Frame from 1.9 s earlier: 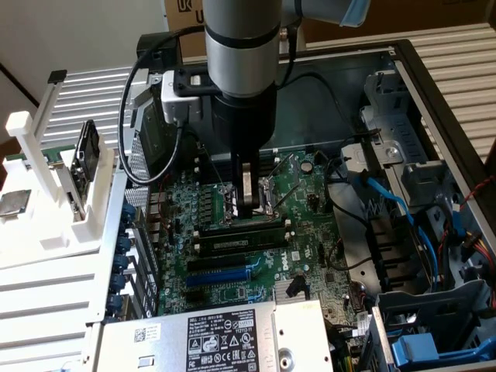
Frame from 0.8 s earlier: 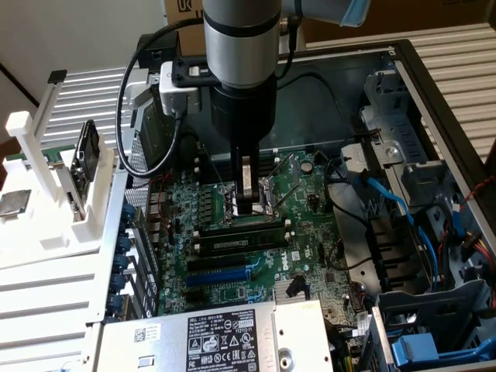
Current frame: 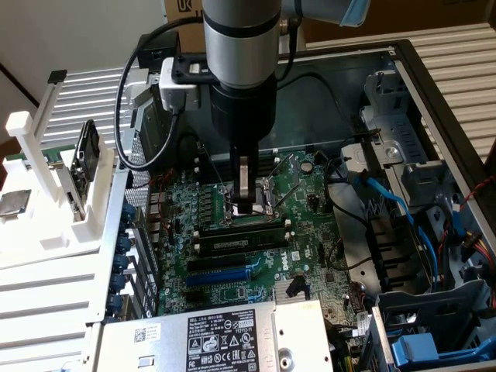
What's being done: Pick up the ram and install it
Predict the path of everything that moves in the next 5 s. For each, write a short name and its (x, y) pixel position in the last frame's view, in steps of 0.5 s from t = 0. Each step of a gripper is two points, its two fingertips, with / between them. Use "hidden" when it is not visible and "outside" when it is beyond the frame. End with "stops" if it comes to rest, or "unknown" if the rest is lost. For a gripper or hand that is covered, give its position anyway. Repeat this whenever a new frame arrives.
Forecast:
black robot gripper: (245, 213)/(245, 208) (245, 213)/(245, 208) (245, 213)/(246, 208) (246, 213)/(247, 209) (246, 213)/(248, 209) (247, 213)/(250, 209) (248, 213)/(251, 210) (249, 213)/(252, 210) (250, 213)/(254, 210) stops

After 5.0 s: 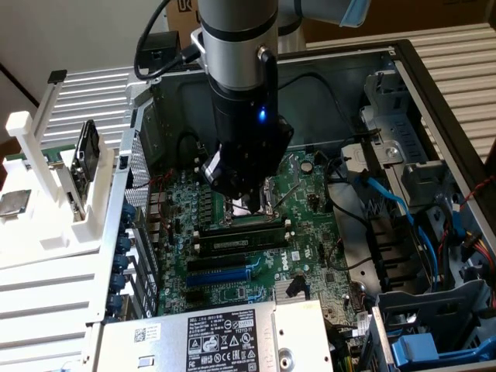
black robot gripper: (253, 212)/(257, 210) (253, 212)/(258, 210) (253, 212)/(258, 210) (253, 212)/(259, 210) (252, 213)/(257, 212) (248, 214)/(253, 214) (240, 216)/(245, 215) (232, 217)/(237, 216) (224, 218)/(229, 217) (215, 219)/(221, 219) (215, 221)/(220, 220)

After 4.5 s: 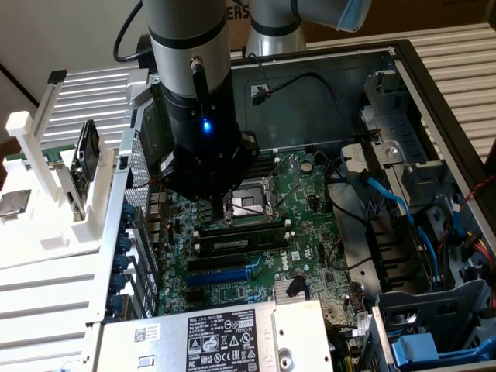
black robot gripper: (215, 219)/(221, 219) (215, 221)/(220, 220) (214, 222)/(220, 221) (214, 224)/(220, 224) (215, 229)/(221, 228) (216, 232)/(221, 231) (216, 234)/(221, 233) (216, 236)/(221, 236) stops

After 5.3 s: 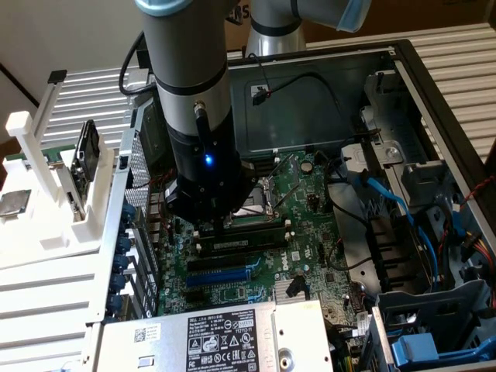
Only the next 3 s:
black robot gripper: (216, 239)/(222, 239) (223, 236)/(228, 235) (230, 232)/(235, 232) (237, 229)/(242, 228) (243, 226)/(249, 225) stops

